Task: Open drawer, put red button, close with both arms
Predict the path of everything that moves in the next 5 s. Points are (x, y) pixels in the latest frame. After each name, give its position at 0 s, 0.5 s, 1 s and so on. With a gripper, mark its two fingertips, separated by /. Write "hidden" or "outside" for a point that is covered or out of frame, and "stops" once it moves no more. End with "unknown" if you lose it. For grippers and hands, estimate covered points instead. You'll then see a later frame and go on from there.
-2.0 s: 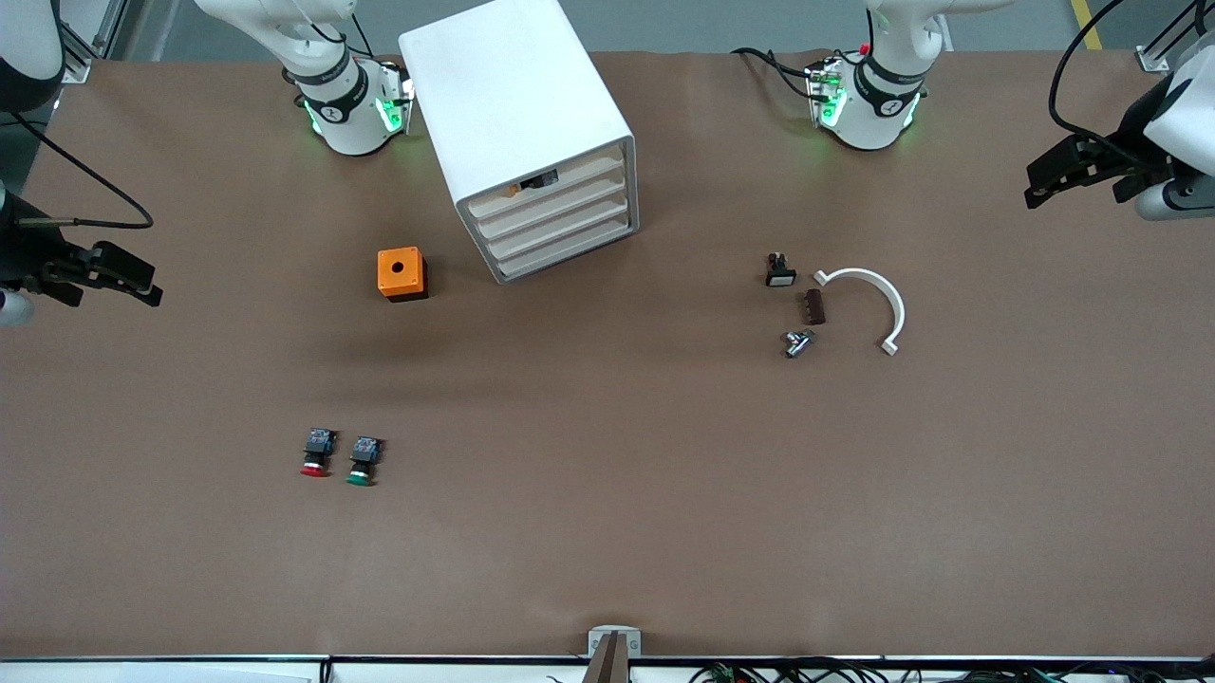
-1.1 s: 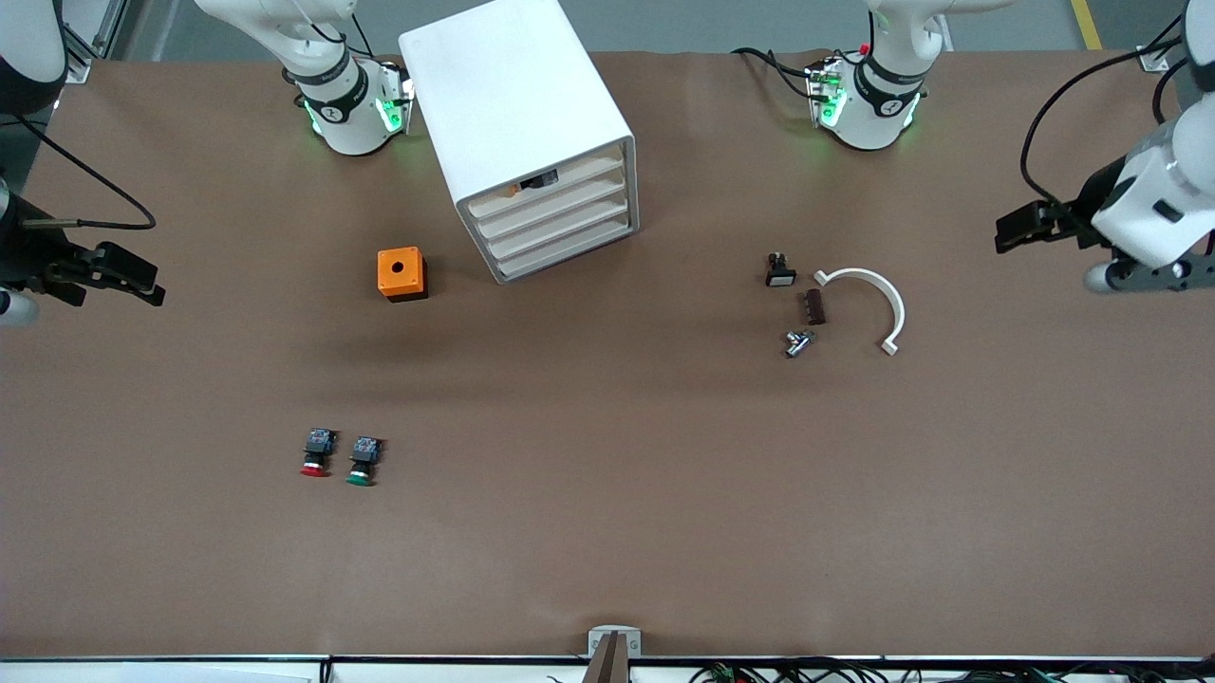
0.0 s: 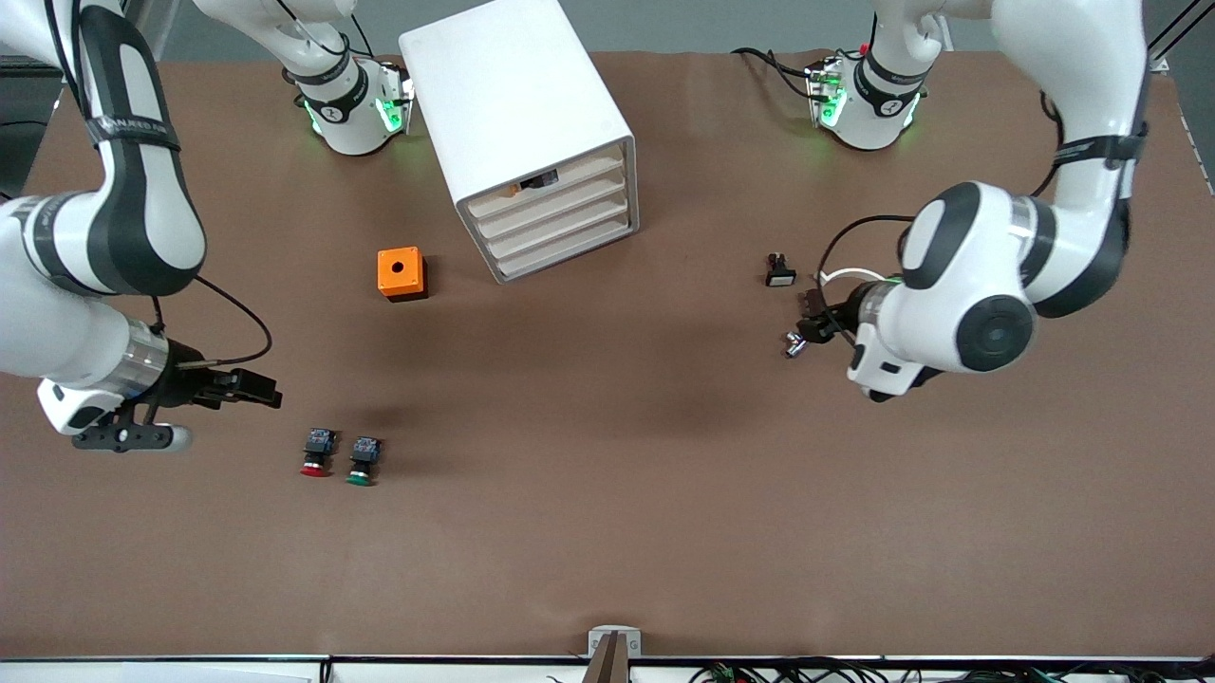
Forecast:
red push button: (319, 452) (319, 452) (319, 452) (315, 452) (315, 450) (314, 440) (317, 401) (374, 350) (461, 305) (528, 287) (568, 283)
white cabinet drawer: (535, 163) (535, 163) (535, 163) (535, 163) (536, 164) (539, 173) (557, 213) (565, 234) stops
robot's left gripper: (808, 318)/(861, 291) (730, 305)/(771, 267) (657, 274)/(677, 228) (608, 239)/(609, 196) (590, 210)/(583, 179) (585, 200)/(583, 194) (604, 244)/(603, 239) (617, 282)/(615, 275) (633, 316)/(622, 280) (697, 345)/(686, 299) (712, 355)/(721, 299)
robot's right gripper: (221, 402)/(277, 401) (251, 434)/(301, 435) (271, 448)/(318, 451) (297, 441)/(336, 443) (309, 442)/(329, 444) (307, 432)/(327, 432) (309, 395)/(330, 399) (378, 324)/(398, 337) (472, 277)/(489, 297) (553, 265)/(565, 286) (579, 264)/(589, 284)

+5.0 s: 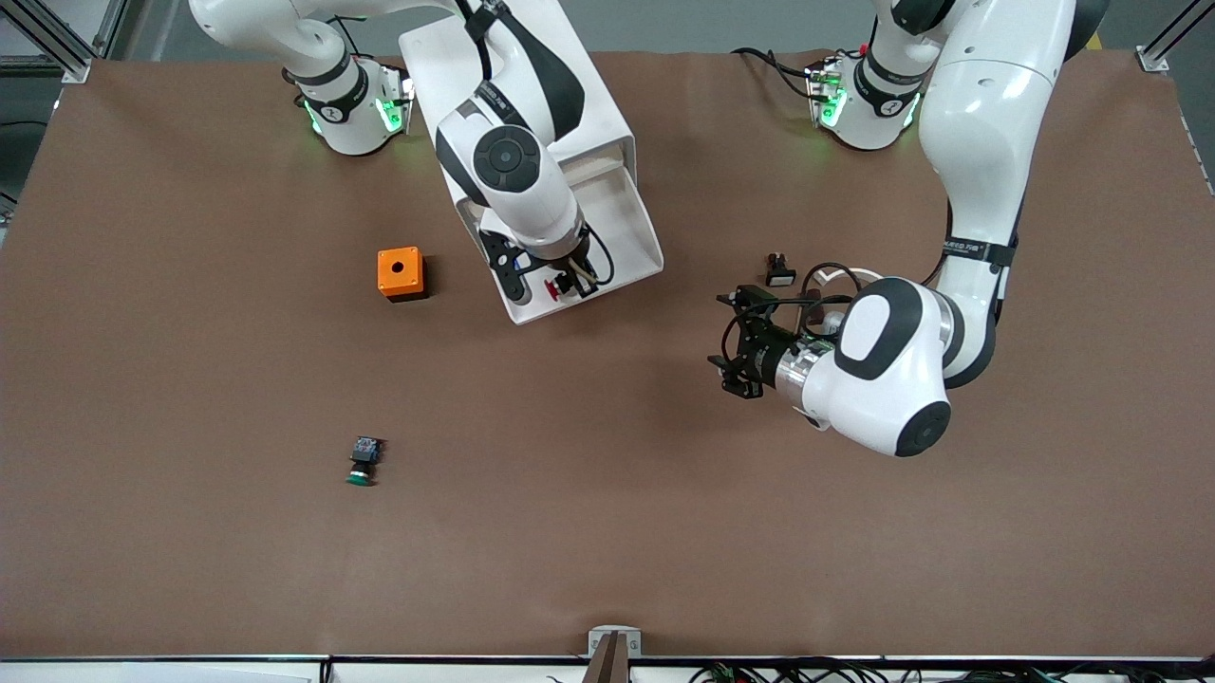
red push button: (568, 283) (575, 281) (577, 279) (577, 279) (574, 271) (557, 230) hidden (543, 203) stops
white cabinet drawer: (566, 237) (566, 237) (566, 237) (566, 237) (563, 230) (546, 190) (536, 166) stops
robot's left gripper: (711, 355)/(718, 299) (697, 353)/(723, 302) (653, 350)/(694, 314) (594, 336)/(641, 314) (572, 304)/(621, 288) (554, 261)/(602, 246) (539, 230)/(586, 215) (612, 314)/(661, 291) (772, 363)/(829, 333) (913, 314)/(984, 290) (1003, 262)/(1085, 249)
robot's right gripper: (578, 265)/(588, 285) (579, 256)/(594, 284) (539, 283)/(568, 327) (400, 324)/(438, 367) (267, 337)/(313, 368) (131, 318)/(194, 326) (86, 283)/(159, 286) (106, 279)/(180, 279) (101, 279)/(175, 279) stops

